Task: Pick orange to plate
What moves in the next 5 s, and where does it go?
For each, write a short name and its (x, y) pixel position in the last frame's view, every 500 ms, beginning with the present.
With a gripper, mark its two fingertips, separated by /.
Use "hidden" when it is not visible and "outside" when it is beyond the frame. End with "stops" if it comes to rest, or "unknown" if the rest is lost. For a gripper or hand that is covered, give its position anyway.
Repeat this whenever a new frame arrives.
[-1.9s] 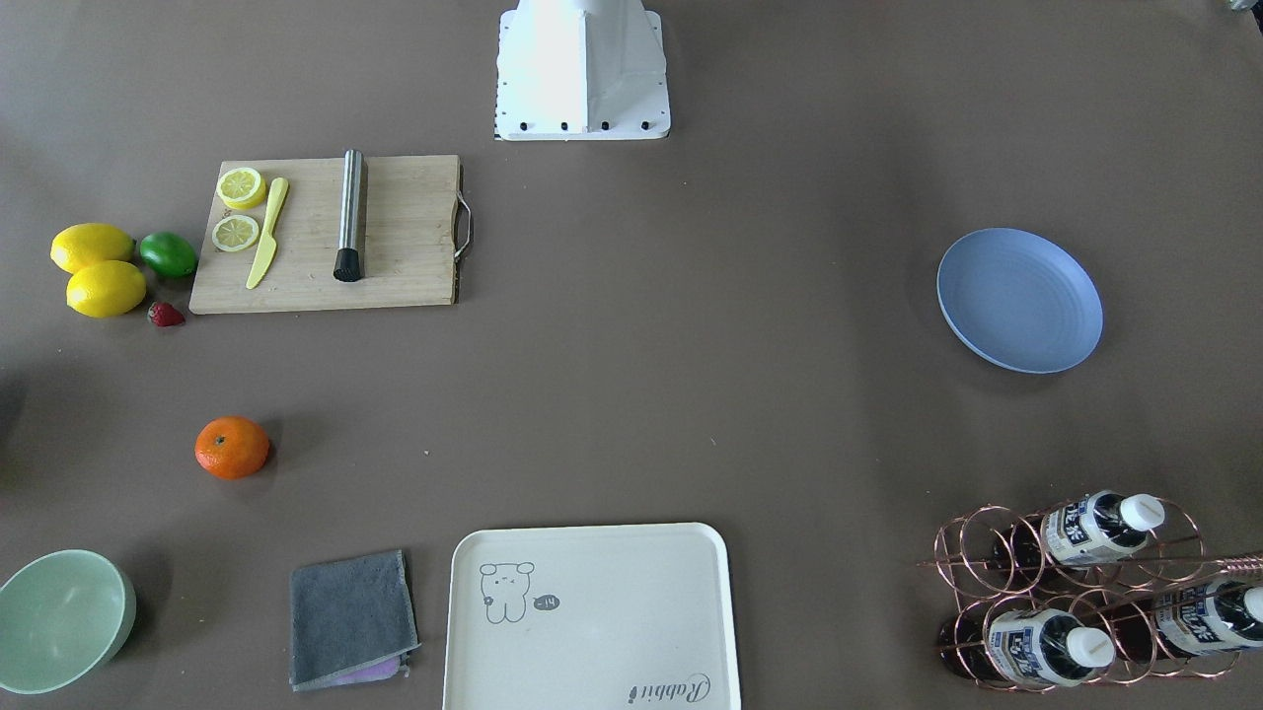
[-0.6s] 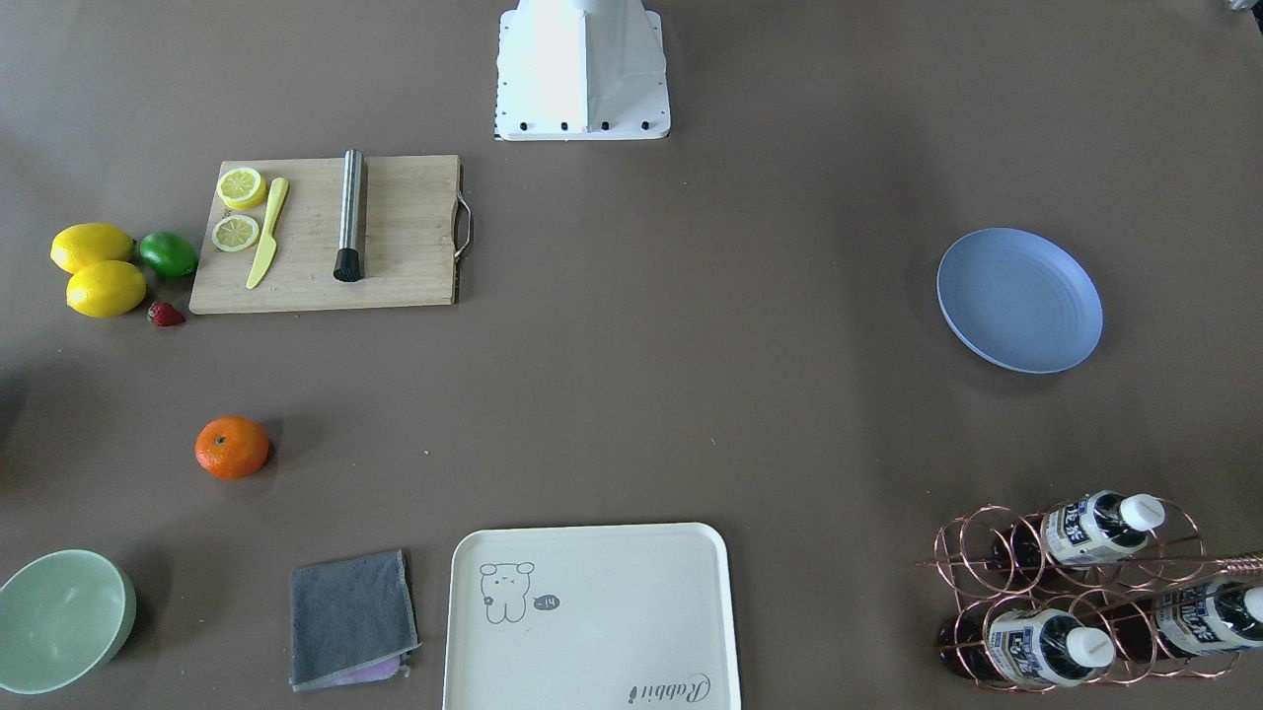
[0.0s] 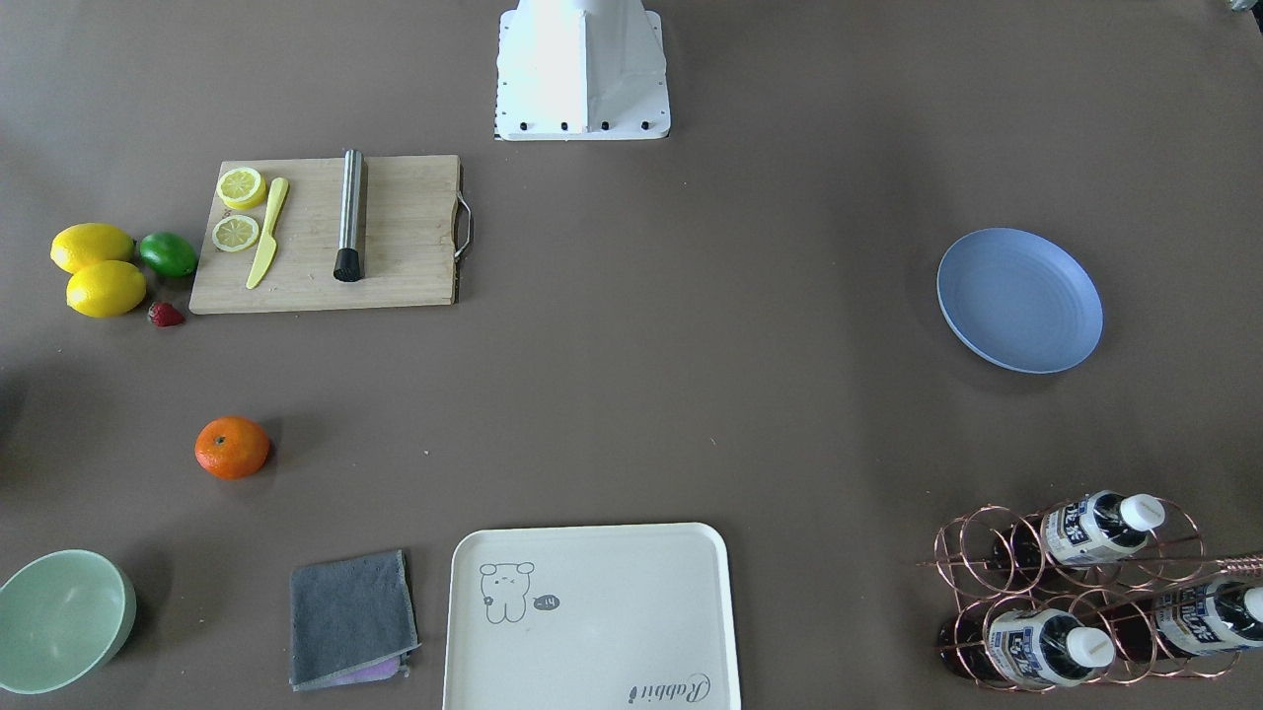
blue plate: (1018, 300) (1018, 300) (1018, 300) (1018, 300) (1018, 300) (1018, 300) (1018, 300) (983, 314) (944, 329) (906, 344) (791, 347)
robot's left gripper: outside outside outside outside outside/(1223, 273) (1177, 353)/(1113, 332) (1115, 330)/(1062, 307) (1097, 317)/(1069, 303) (1079, 325)/(1076, 324) (1012, 348)/(1011, 348) (807, 373)/(806, 373)
robot's right gripper: outside outside outside outside (85, 336)/(2, 353) (204, 354)/(127, 365) stops

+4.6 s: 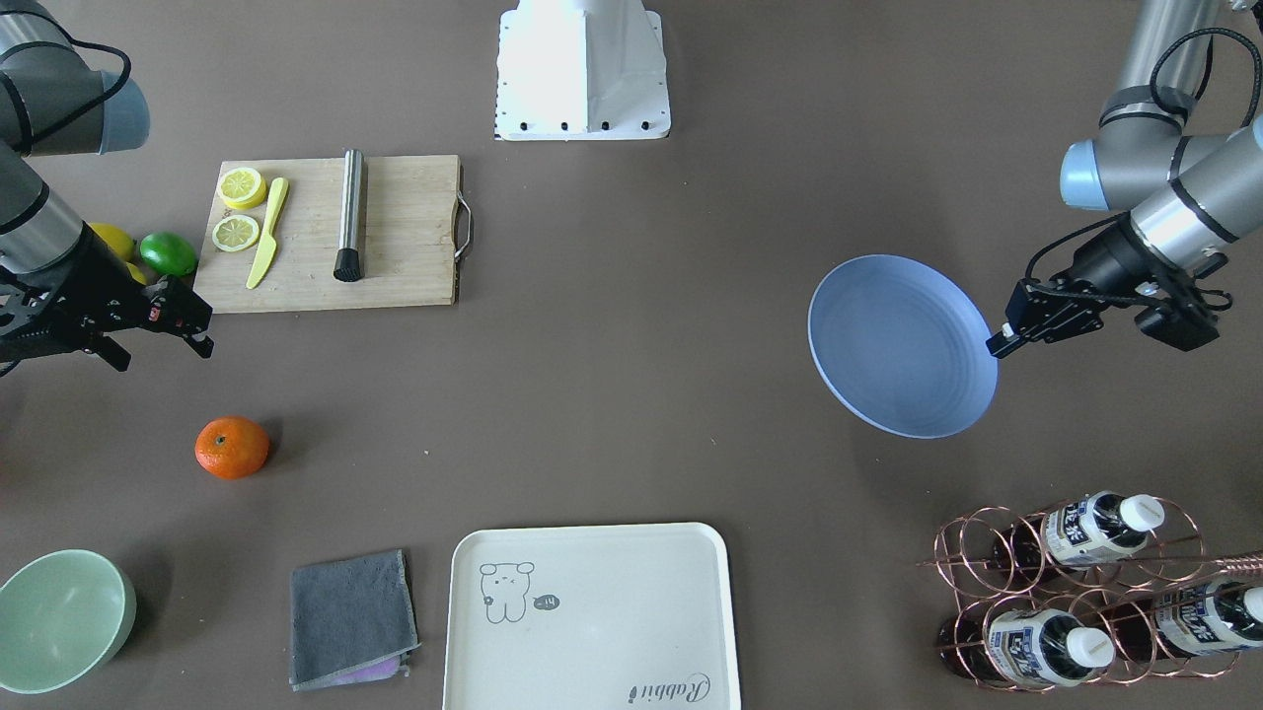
blue plate: (902, 345) (779, 348) (655, 350) (597, 353) stops
orange: (233, 448) (233, 448) (233, 448) (233, 448) (233, 448) (233, 448) (233, 448) (233, 448) (261, 445) (313, 439) (364, 433)
robot's left gripper: (995, 351)/(994, 351) (787, 373)/(786, 373) (695, 358)/(694, 358) (692, 350)/(675, 346) (814, 365)/(750, 354) (983, 359)/(915, 352) (1140, 328)/(1072, 321) (1207, 309)/(1137, 298) stops
robot's right gripper: (216, 352)/(139, 364) (213, 356)/(135, 367) (212, 358)/(134, 369) (213, 357)/(135, 368) (234, 373)/(156, 384) (245, 390)/(167, 398) (255, 410)/(176, 416) (265, 437)/(188, 442) (281, 434)/(206, 439) (283, 435)/(224, 439) (373, 430)/(318, 428)

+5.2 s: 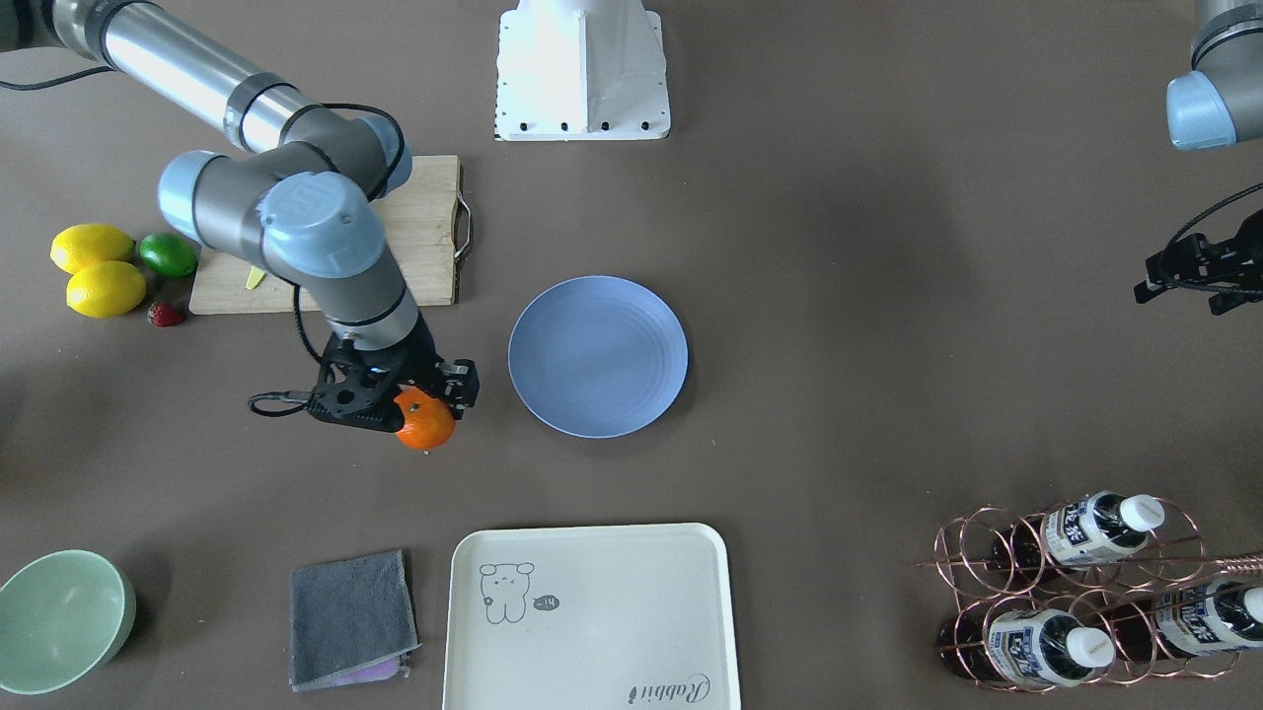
orange: (422, 418) (493, 388) (564, 358) (599, 343) stops
robot's left gripper: (1211, 307)/(1141, 296) (1212, 305)/(1142, 294) (1225, 299)/(1155, 289) (1230, 295)/(1161, 287) outside/(1194, 281) outside/(1254, 261) outside outside outside outside outside
robot's right gripper: (466, 410)/(413, 402) (592, 354)/(543, 339) (627, 345)/(580, 329) (634, 344)/(582, 328) (596, 349)/(526, 335) (336, 347)/(249, 342) (24, 332)/outside outside outside stops

